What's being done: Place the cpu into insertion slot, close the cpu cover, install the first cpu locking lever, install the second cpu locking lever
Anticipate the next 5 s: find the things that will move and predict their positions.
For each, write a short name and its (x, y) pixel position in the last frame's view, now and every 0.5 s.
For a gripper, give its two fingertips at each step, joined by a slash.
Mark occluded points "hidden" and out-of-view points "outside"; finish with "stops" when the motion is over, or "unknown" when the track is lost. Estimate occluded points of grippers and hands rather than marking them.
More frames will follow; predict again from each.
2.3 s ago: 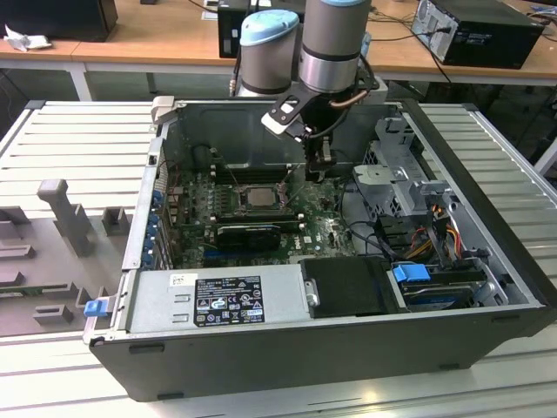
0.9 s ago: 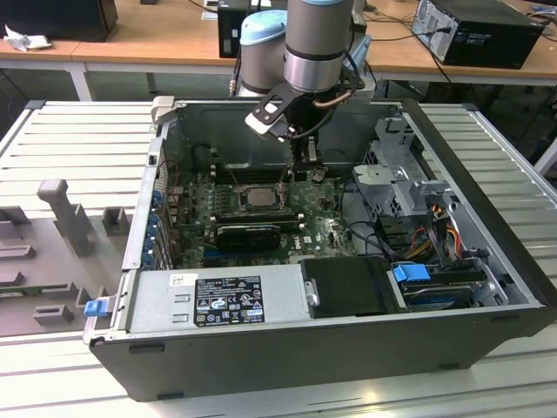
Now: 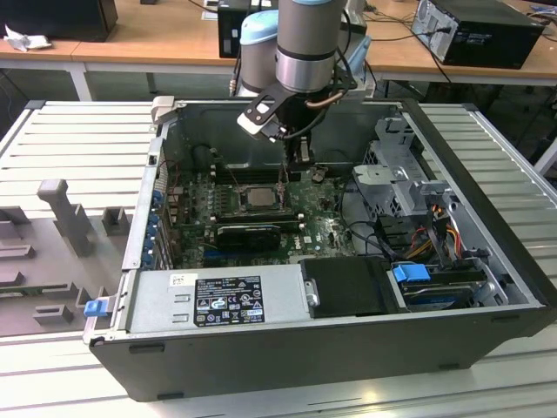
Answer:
metal CPU cover: (280, 185) (267, 194) (262, 197) stops
CPU locking lever: (284, 191) (269, 201) (263, 206) stops
gripper: (293, 181)/(293, 180) (287, 181)/(287, 181) (284, 185)/(284, 185) (262, 186)/(262, 185) (260, 186)/(260, 185) (259, 185)/(259, 184) (260, 179)/(260, 179) (260, 168)/(260, 168) stops

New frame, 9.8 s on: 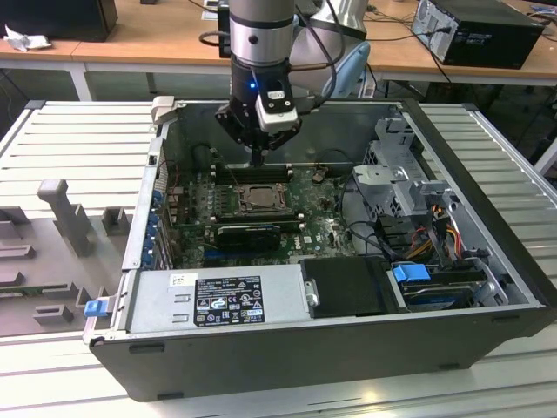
gripper: (258, 166)/(257, 166) (257, 167)/(257, 167) (257, 167)/(257, 167) (257, 168)/(257, 168) (249, 169)/(249, 169) (230, 171)/(230, 171) (219, 173)/(219, 173) (215, 172)/(215, 172) (215, 168)/(215, 168) (216, 165)/(216, 165) (224, 164)/(224, 164)

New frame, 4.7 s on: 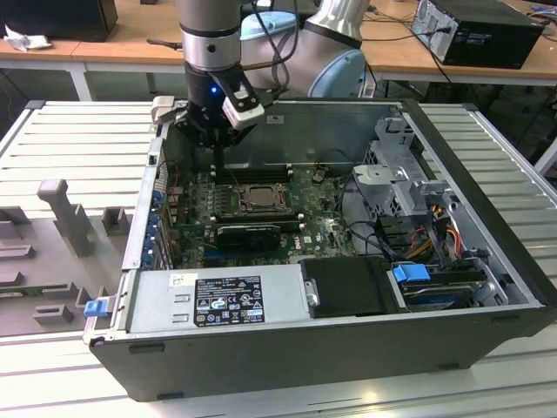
CPU locking lever: (232, 175) (236, 175) (241, 174) (251, 176) (258, 177) stops
gripper: (218, 165)/(218, 165) (227, 164)/(227, 164) (235, 164)/(235, 164) (247, 164)/(247, 164) (252, 160)/(252, 160) (252, 162)/(252, 162) (254, 166)/(254, 166) (257, 169)/(256, 169) (257, 171)/(257, 171) (261, 172)/(261, 172) (264, 173)/(264, 173)

